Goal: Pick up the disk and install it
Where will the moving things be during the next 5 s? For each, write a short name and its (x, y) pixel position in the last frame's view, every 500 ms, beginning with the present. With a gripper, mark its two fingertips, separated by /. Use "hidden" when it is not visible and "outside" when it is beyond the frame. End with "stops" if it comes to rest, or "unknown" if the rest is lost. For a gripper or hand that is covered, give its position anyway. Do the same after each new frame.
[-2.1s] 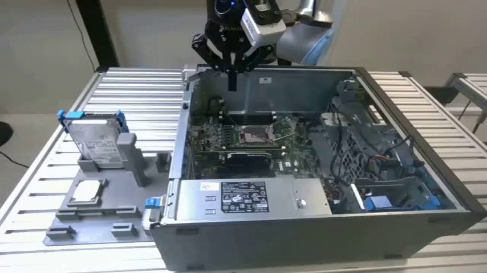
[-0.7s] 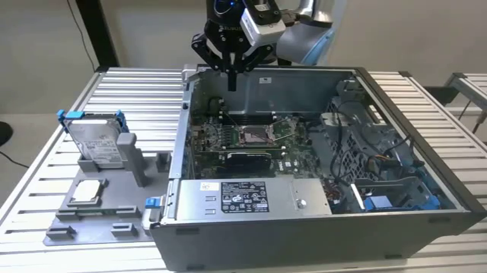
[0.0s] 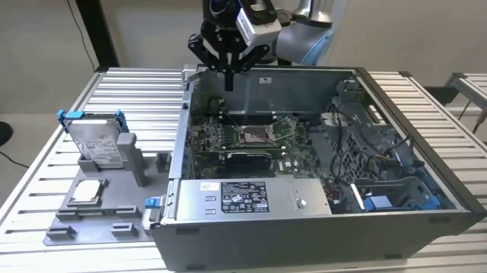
gripper: (230, 88)/(230, 88) (228, 88)/(228, 88) (225, 88)/(225, 88) (221, 88)/(221, 88) (218, 88)/(218, 88) (214, 88)/(214, 88) (211, 88)/(211, 88) (207, 88)/(207, 88) (203, 88)/(203, 88) (199, 88)/(199, 88) (194, 88)/(194, 88)

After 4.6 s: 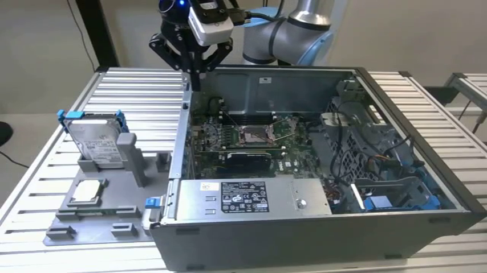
gripper: (198, 88)/(198, 88) (193, 88)/(193, 88) (188, 88)/(188, 88) (182, 88)/(182, 88) (177, 87)/(177, 87) (174, 85)/(174, 85) (170, 84)/(170, 84) (166, 84)/(166, 84) (161, 84)/(161, 84) (156, 84)/(156, 84) (152, 84)/(152, 84)

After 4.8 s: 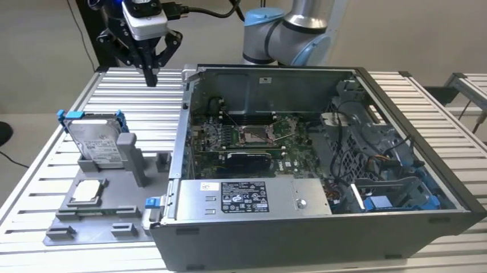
gripper: (154, 84)/(154, 84) (150, 84)/(150, 84) (145, 84)/(145, 84) (141, 84)/(141, 84) (137, 84)/(137, 84) (133, 84)/(133, 84) (128, 84)/(128, 84) (124, 84)/(124, 84) (119, 84)/(119, 84) (114, 84)/(114, 84) (110, 84)/(110, 84)

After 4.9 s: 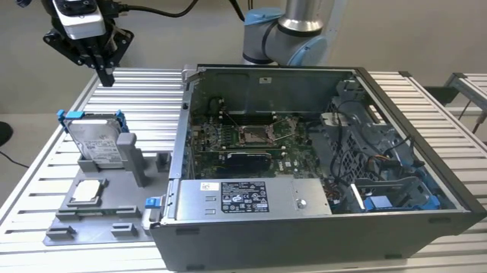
gripper: (111, 84)/(111, 84) (106, 84)/(106, 84) (101, 84)/(101, 84) (96, 84)/(96, 84) (88, 84)/(88, 84) (80, 84)/(80, 84) (77, 86)/(77, 86) (74, 86)/(74, 86) (69, 88)/(69, 88) (66, 89)/(66, 89) (64, 90)/(64, 90)

